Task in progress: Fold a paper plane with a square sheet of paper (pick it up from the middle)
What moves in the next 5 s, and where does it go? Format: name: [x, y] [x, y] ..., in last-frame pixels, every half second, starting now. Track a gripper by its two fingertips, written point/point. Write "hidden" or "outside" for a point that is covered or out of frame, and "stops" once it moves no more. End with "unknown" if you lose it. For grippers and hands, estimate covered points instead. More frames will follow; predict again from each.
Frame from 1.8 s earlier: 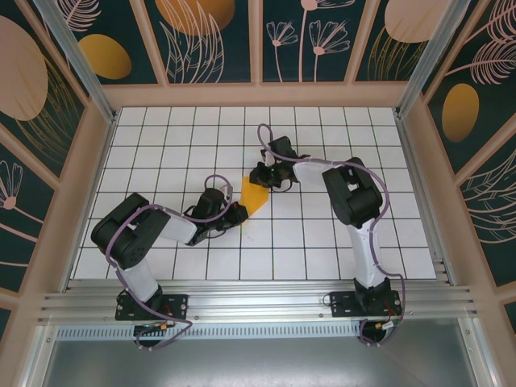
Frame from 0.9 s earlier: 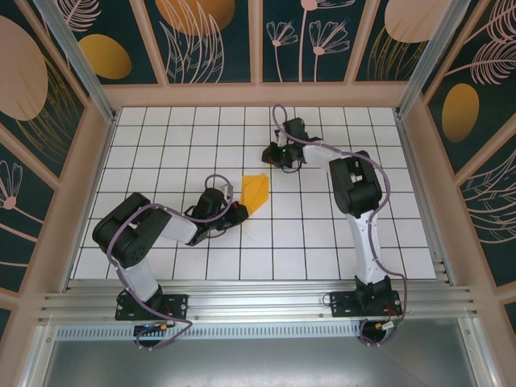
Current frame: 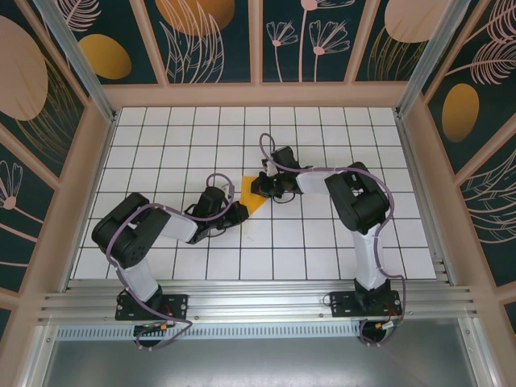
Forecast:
orange folded paper: [253, 195] [253, 195] [253, 195] [255, 201] [259, 214] [262, 219] stops
robot's left gripper: [247, 214]/[248, 213] [245, 217]/[246, 217] [242, 221]/[243, 220] [233, 231]/[234, 230] [225, 223]/[229, 222] [242, 213]/[253, 210] [242, 219]/[256, 217] [242, 212]/[261, 210] [246, 220]/[265, 219] [248, 221]/[262, 220] [248, 221]/[257, 220]
robot's right gripper: [251, 191]/[252, 191] [251, 191]/[252, 192] [251, 192]/[252, 192] [251, 192]/[251, 192] [257, 209]/[257, 209] [265, 198]/[272, 200] [275, 211]/[283, 214] stops

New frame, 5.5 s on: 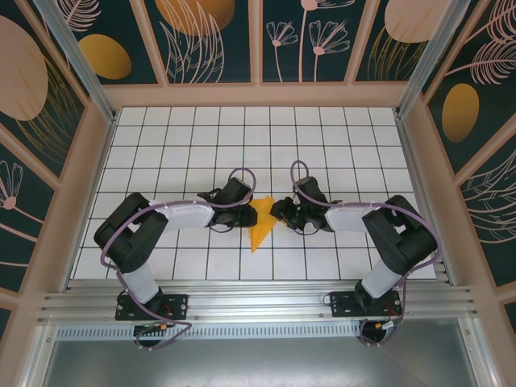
orange folded paper: [262, 219] [261, 219] [261, 219] [261, 217] [270, 210] [297, 209] [285, 223] [273, 222] [265, 219] stops
robot's left gripper: [248, 221]/[254, 220] [248, 221]/[253, 221] [248, 221]/[252, 221] [248, 220]/[252, 220] [238, 214]/[251, 211] [203, 208]/[220, 201] [197, 208]/[214, 200] [200, 211]/[217, 202] [213, 216]/[233, 209] [231, 220]/[249, 213] [238, 223]/[255, 215]
robot's right gripper: [272, 213]/[278, 218] [266, 209]/[273, 214] [260, 207]/[267, 214] [257, 210]/[261, 213] [265, 196]/[266, 196] [304, 187]/[305, 187] [280, 214]/[281, 213] [249, 213]/[266, 209] [273, 204]/[275, 204] [274, 221]/[274, 221] [280, 226]/[280, 226]

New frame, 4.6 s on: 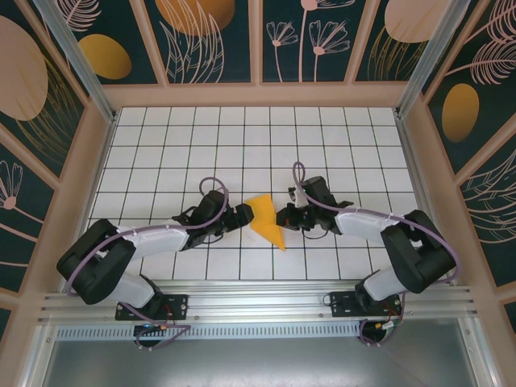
robot's left gripper: [233, 221]/[250, 214] [239, 223]/[256, 215] [245, 220]/[258, 213] [257, 216]/[265, 211] [267, 215]/[267, 214] [266, 210]/[266, 210] [265, 212]/[265, 211] [265, 211]/[265, 211] [260, 213]/[264, 211] [233, 202]/[246, 192] [231, 204]/[243, 195]
robot's right gripper: [275, 221]/[275, 221] [281, 227]/[281, 227] [281, 227]/[281, 227] [281, 226]/[281, 227] [281, 226]/[282, 226] [274, 220]/[283, 219] [266, 236]/[275, 228] [270, 231]/[274, 226] [272, 227]/[272, 226] stops

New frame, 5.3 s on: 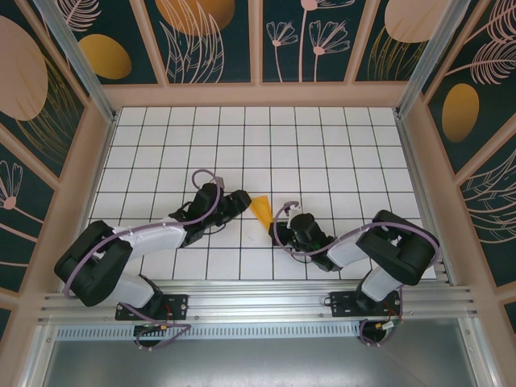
robot's left gripper: [238, 207]/[249, 198] [246, 209]/[256, 201] [260, 206]/[268, 198] [264, 208]/[273, 200] [264, 211]/[274, 203] [261, 205]/[272, 196] [266, 210]/[275, 202] [268, 213]/[277, 205] stops
robot's right gripper: [270, 225]/[271, 225] [272, 228]/[272, 228] [271, 228]/[272, 228] [271, 227]/[271, 227] [270, 227]/[270, 227] [270, 226]/[271, 226] [271, 226]/[271, 226] [271, 226]/[272, 226] [272, 224]/[277, 227] [276, 231]/[276, 231] [276, 234]/[276, 234]

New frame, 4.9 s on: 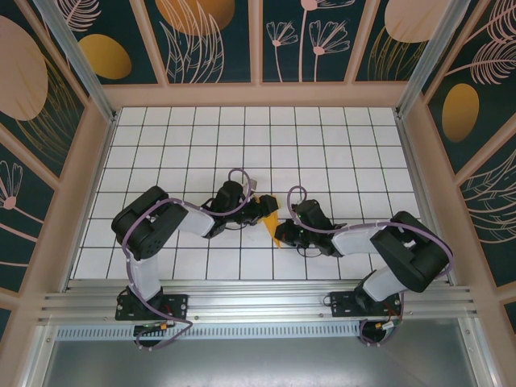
robot's left gripper: [269, 214]/[279, 207] [270, 214]/[280, 207] [271, 213]/[281, 207] [274, 208]/[285, 203] [273, 218]/[283, 213] [276, 220]/[286, 216] stops

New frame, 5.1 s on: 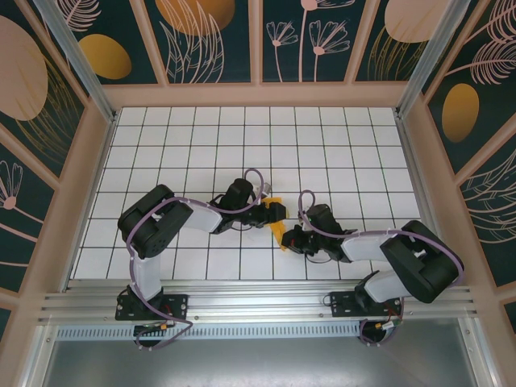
robot's right gripper: [281, 243]/[281, 243] [283, 249]/[283, 249] [281, 241]/[281, 241] [277, 229]/[277, 230] [279, 235]/[279, 235] [277, 229]/[277, 230] [275, 233]/[276, 234] [275, 235]/[276, 236] [276, 241]/[277, 241] [279, 246]/[280, 246] [273, 231]/[274, 232]

